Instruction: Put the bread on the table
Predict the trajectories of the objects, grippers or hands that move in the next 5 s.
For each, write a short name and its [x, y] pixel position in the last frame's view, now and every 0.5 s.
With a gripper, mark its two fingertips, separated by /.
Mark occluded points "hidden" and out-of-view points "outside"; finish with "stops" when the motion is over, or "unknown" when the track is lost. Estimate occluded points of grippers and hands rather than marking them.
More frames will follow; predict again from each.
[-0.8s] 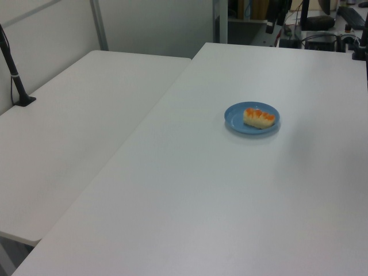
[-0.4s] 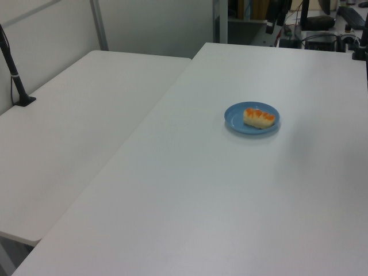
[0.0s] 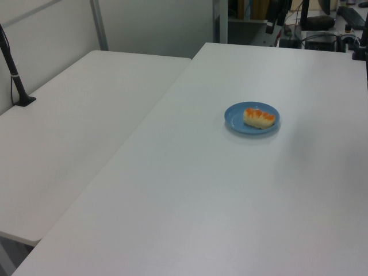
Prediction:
bread roll with orange top: [259, 118] [259, 118] [259, 118] [259, 118] [259, 118] [259, 118] [259, 118] [259, 118] [259, 117] [282, 91] [311, 81]
gripper: [279, 26]/[269, 34] [279, 26]/[269, 34] [279, 27]/[269, 34] [279, 37]/[272, 46] [275, 58]/[269, 68] [268, 83]/[260, 94] [264, 98]/[255, 109] [262, 108]/[253, 118] [257, 115]/[256, 117] [279, 89]/[279, 91] [309, 79]/[309, 80]

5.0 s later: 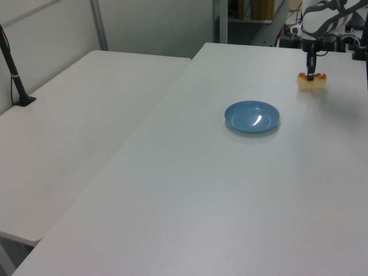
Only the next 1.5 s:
gripper: [309, 79]/[309, 80] [308, 74]/[307, 81] [310, 48]/[306, 56] [292, 33]/[278, 38]

